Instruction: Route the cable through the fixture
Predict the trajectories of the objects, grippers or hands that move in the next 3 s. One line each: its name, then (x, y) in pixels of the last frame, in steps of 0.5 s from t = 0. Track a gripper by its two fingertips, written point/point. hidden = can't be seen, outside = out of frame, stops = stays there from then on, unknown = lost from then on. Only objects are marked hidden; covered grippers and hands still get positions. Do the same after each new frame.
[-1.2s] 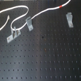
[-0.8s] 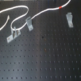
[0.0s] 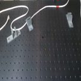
white cable: (27, 22) (28, 21) (28, 21) (28, 20) (28, 20) (28, 20) (29, 19)
robot gripper: outside (75, 5)/(74, 3) (71, 7)/(71, 5) (67, 10)/(67, 8) (64, 13)/(64, 11) (63, 16)/(63, 14) (60, 18)/(60, 16)

